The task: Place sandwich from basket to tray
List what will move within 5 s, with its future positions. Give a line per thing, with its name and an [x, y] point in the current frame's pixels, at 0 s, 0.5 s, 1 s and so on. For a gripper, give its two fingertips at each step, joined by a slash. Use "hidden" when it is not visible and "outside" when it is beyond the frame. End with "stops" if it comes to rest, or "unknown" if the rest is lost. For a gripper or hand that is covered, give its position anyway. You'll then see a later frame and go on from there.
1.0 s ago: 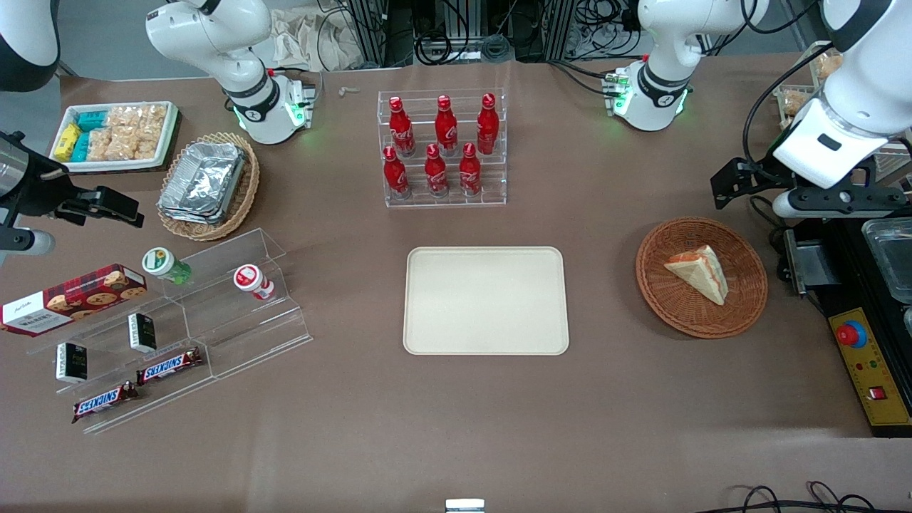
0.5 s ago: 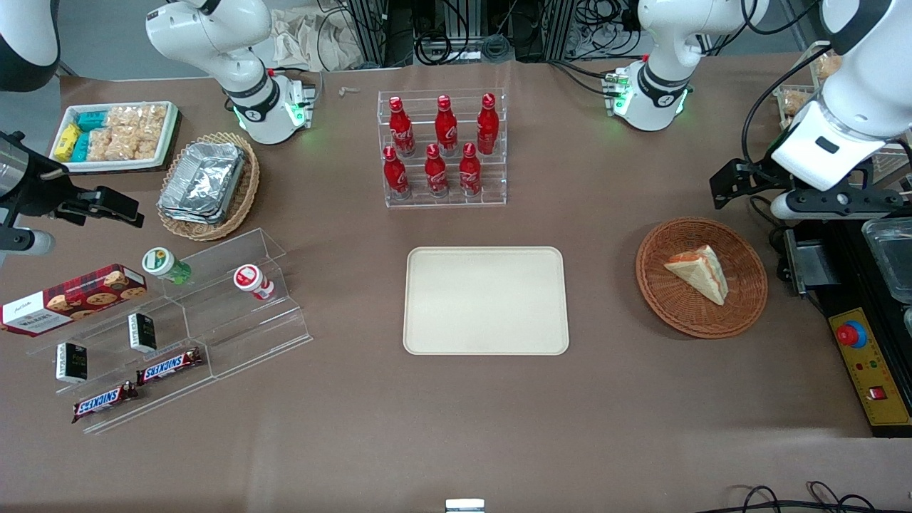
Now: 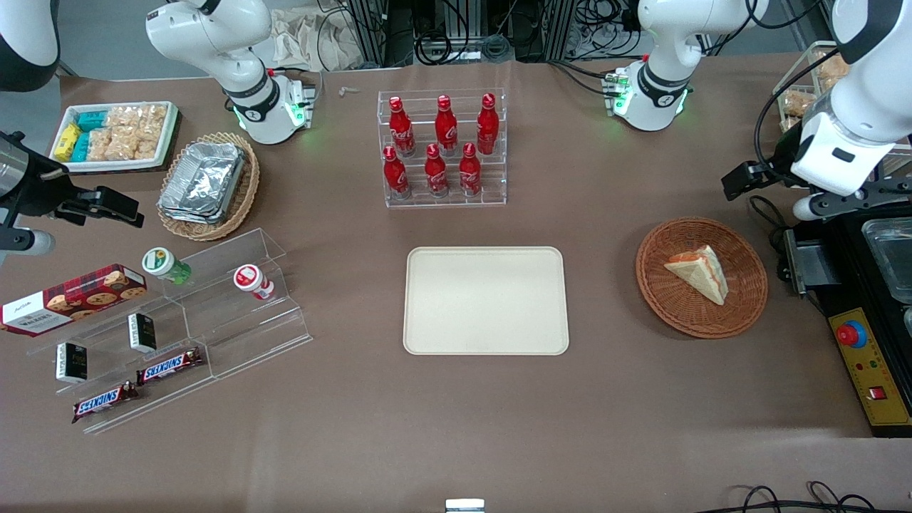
triangular sandwich: [700, 272] [700, 272] [700, 272] [700, 272] [700, 272] [700, 272] [700, 272] [698, 272] [685, 261] [673, 249] [625, 260]
gripper: [728, 197]/[780, 184] [740, 208]/[777, 180] [727, 235]/[751, 200] [722, 264]/[737, 228] [708, 276]/[723, 241] [698, 283]/[713, 249] [690, 286]/[704, 255] [694, 278]/[699, 265] [715, 259]/[720, 249] [685, 238]/[693, 232] [599, 238]/[609, 236]

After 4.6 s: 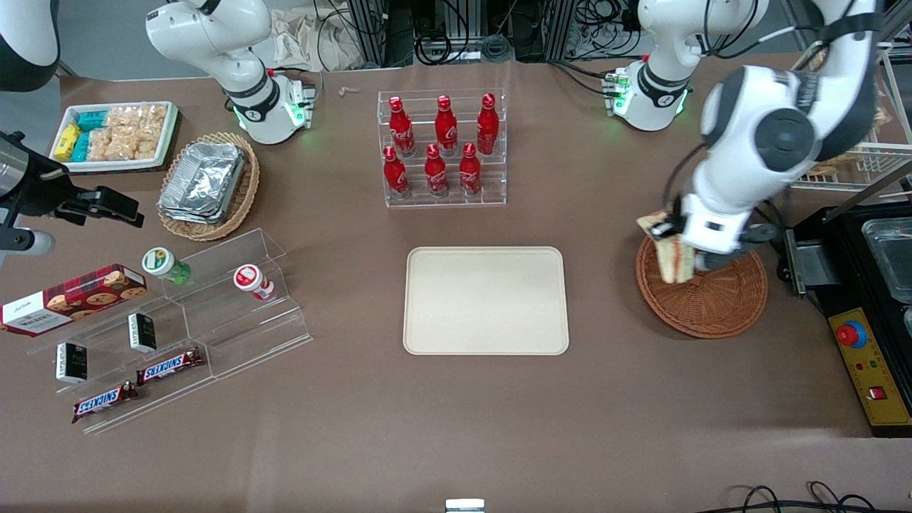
triangular sandwich: [670, 247] [612, 263] [560, 281] [548, 296] [541, 298] stops
gripper: [663, 236]/[672, 232] [585, 241]/[594, 239] [558, 266]/[567, 265] [550, 284]/[558, 284] [539, 285]/[547, 285] [529, 290]/[561, 288] [545, 291]/[587, 285] [569, 280]/[617, 272] [616, 257]/[668, 251] [714, 235]/[768, 230] [727, 225]/[781, 221]

